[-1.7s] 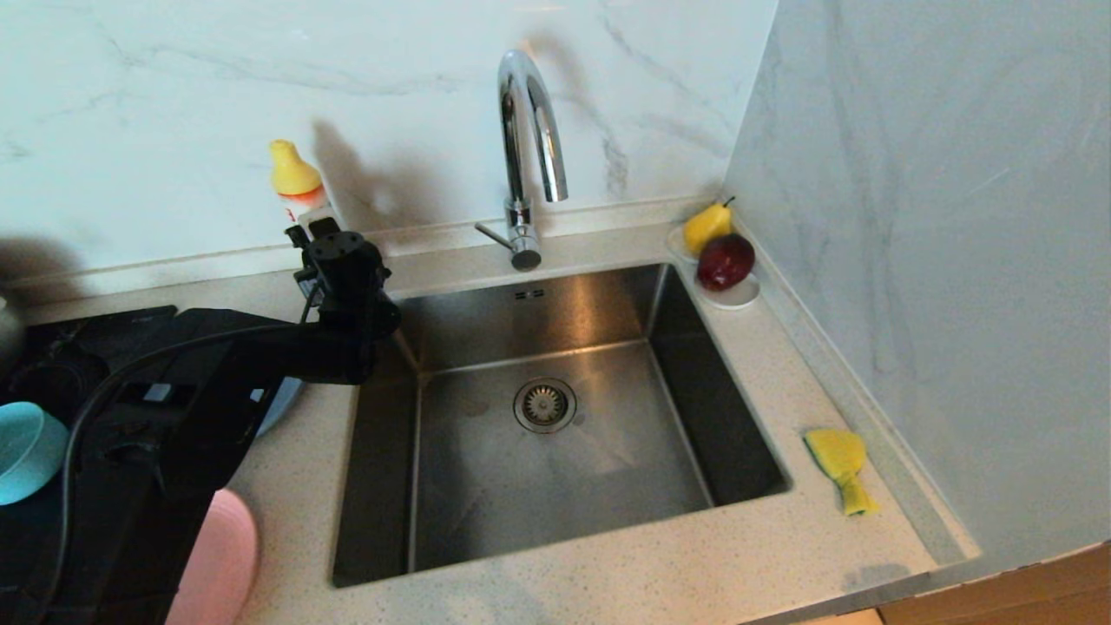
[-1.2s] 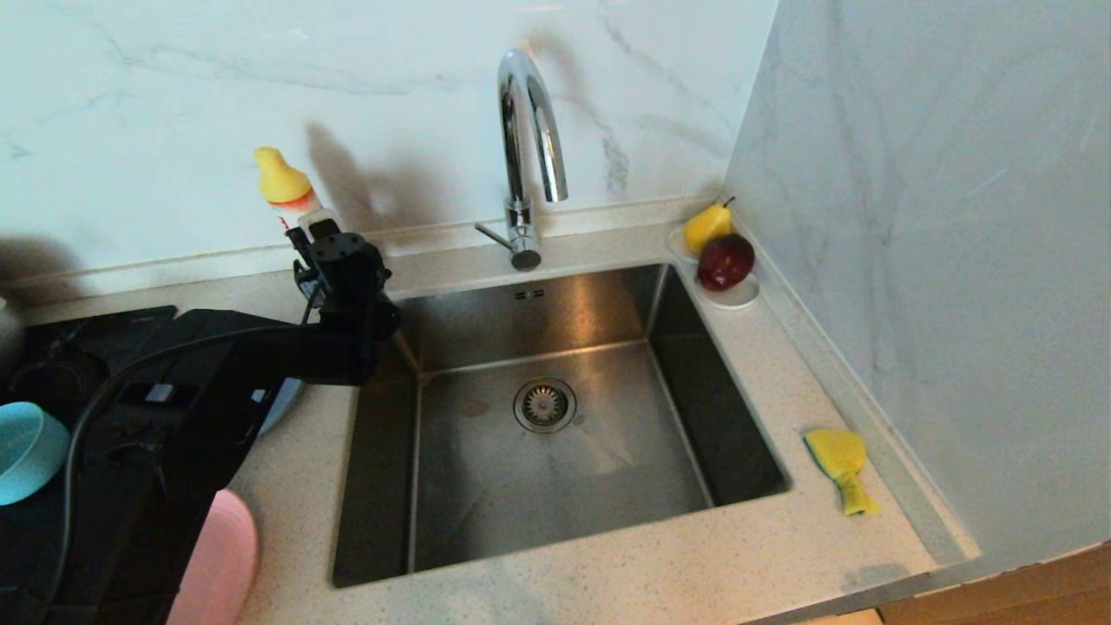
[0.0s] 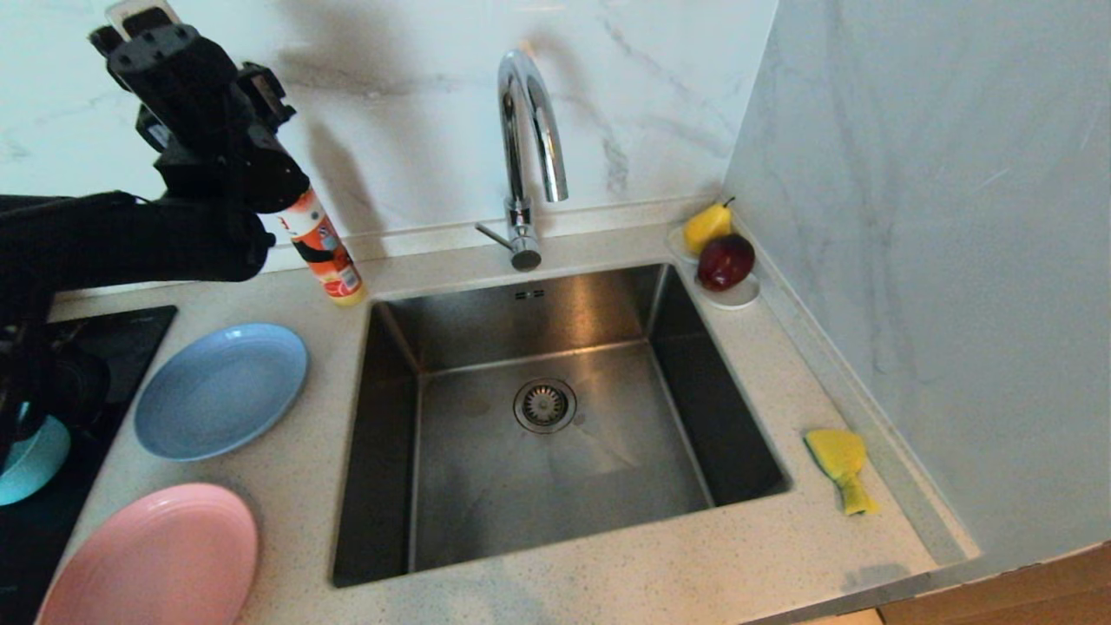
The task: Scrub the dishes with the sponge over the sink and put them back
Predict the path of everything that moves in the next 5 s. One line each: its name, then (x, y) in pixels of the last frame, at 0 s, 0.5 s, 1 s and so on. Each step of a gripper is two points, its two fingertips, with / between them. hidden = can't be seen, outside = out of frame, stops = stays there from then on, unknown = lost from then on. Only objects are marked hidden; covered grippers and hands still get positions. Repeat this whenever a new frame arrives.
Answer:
robot's left gripper: (152, 108)/(247, 70) outside (24, 119)/(26, 119) (5, 599)/(7, 599) outside outside outside outside outside (271, 159)/(272, 159) (403, 190)/(403, 189)

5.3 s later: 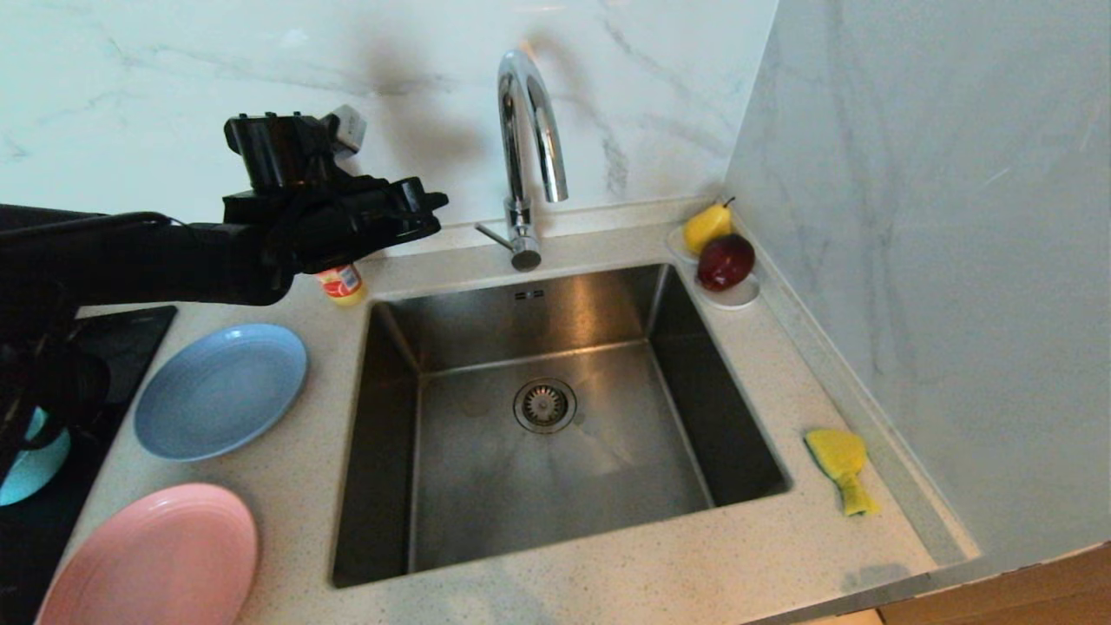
robot's left gripper: (439, 198)/(440, 198) (464, 207)/(465, 207) (472, 211)/(472, 211) (480, 216)/(481, 216) (482, 228)/(482, 228) (476, 241)/(477, 240) (435, 171)/(436, 171) (327, 83)/(328, 83) (31, 109)/(33, 109) outside outside

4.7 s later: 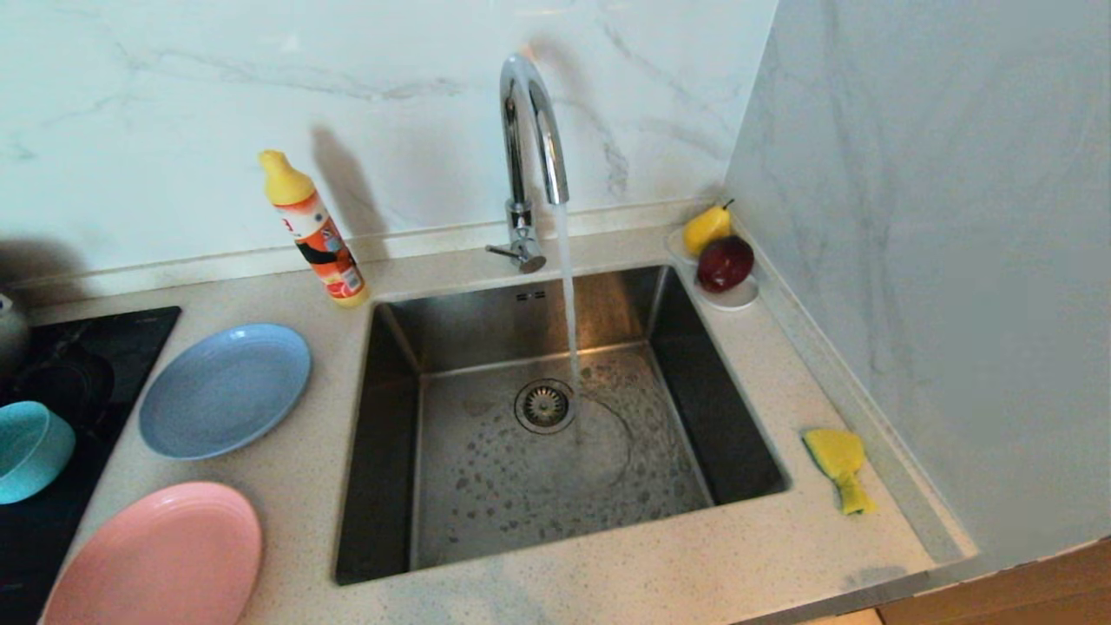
robot's right gripper: outside outside outside outside outside outside outside outside (1052, 356)/(1052, 355) (924, 355)/(925, 354) (875, 401)/(877, 400)

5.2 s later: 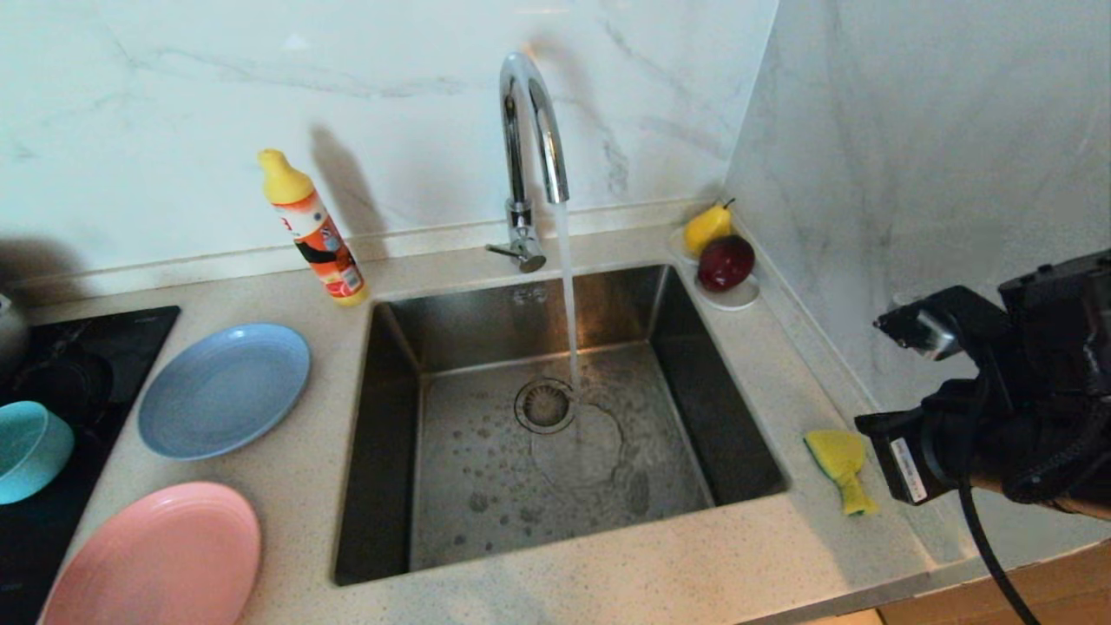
yellow and green sponge: (840, 465) (840, 465) (840, 465) (840, 465) (840, 465) (840, 465) (845, 469) (844, 469) (831, 450) stops
robot's right gripper: (865, 420)/(867, 419) (840, 483)/(892, 464) (828, 505)/(907, 486) (806, 504)/(890, 489) (799, 487)/(883, 478) (797, 480)/(879, 474) (819, 476)/(855, 474) (837, 469)/(839, 469) (825, 448)/(830, 448) (797, 446)/(849, 444) (798, 458)/(872, 454)

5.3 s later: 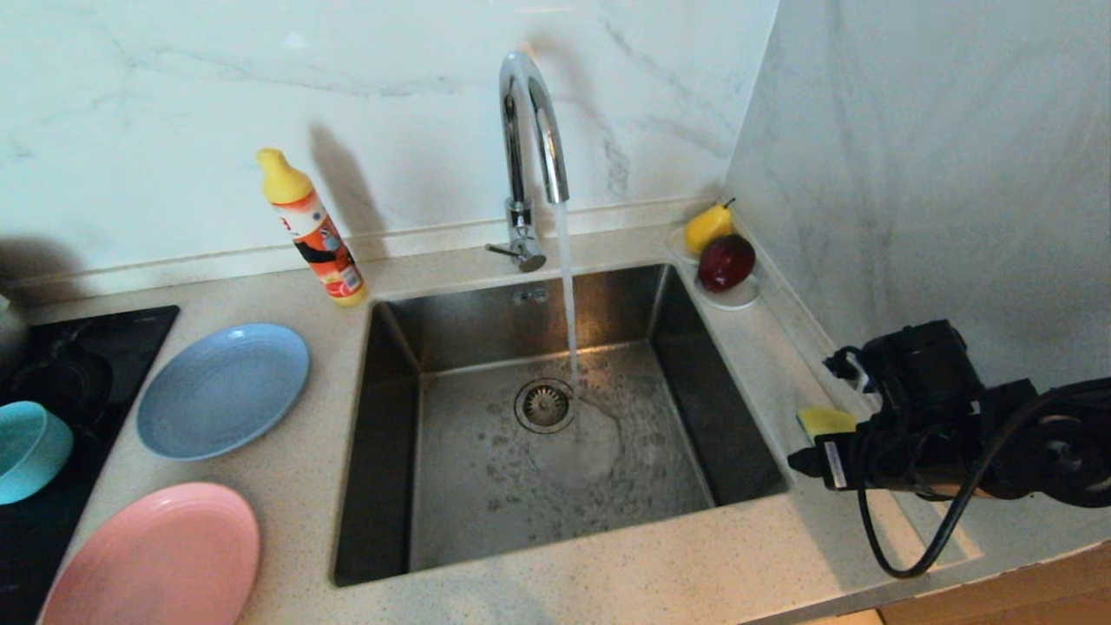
yellow and green sponge: (835, 443) (836, 443) (836, 443) (830, 441) (809, 437) (767, 434) (741, 446) (733, 455) (729, 459) (718, 442) (706, 437)
robot's right gripper: (800, 461)/(880, 457) (804, 466)/(879, 463) (842, 462)/(847, 462) (846, 460)/(848, 460) (824, 456)/(825, 455) (783, 455)/(785, 455) (755, 470)/(757, 469) (737, 476)/(739, 475) (744, 479)/(745, 478) (734, 463)/(736, 463) (720, 459)/(722, 458)

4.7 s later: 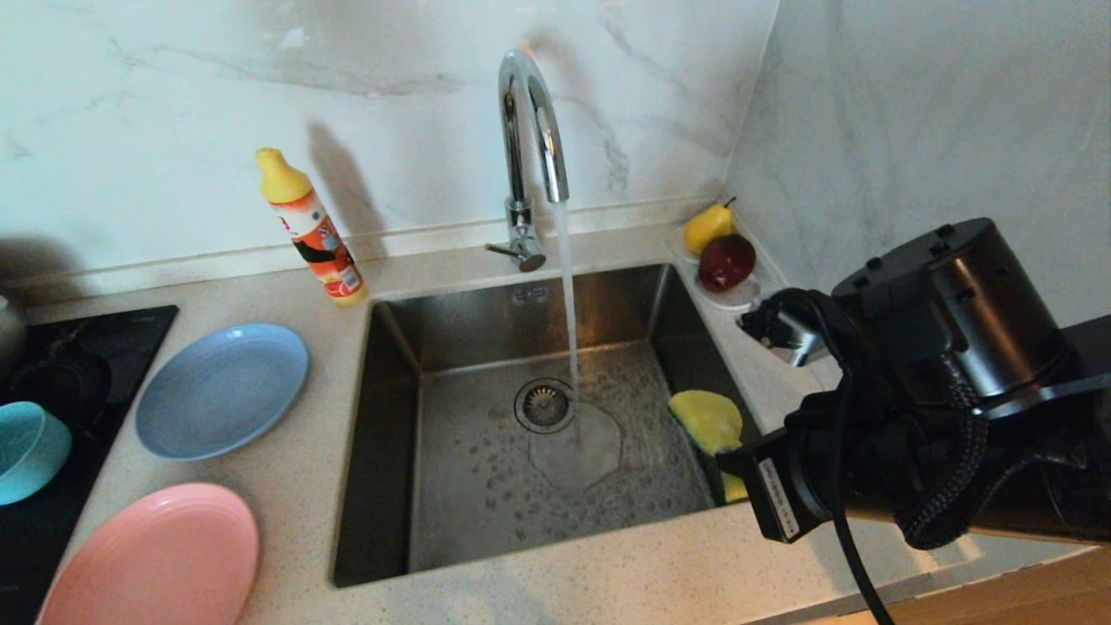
teal bowl: (17, 451) (17, 451) (17, 451) (17, 451) (17, 451) (17, 451) (17, 451) (17, 452) (12, 456) (7, 460) (3, 472)
robot's right gripper: (728, 458)/(730, 457) (718, 459)/(719, 458) (714, 458)/(716, 458) stops

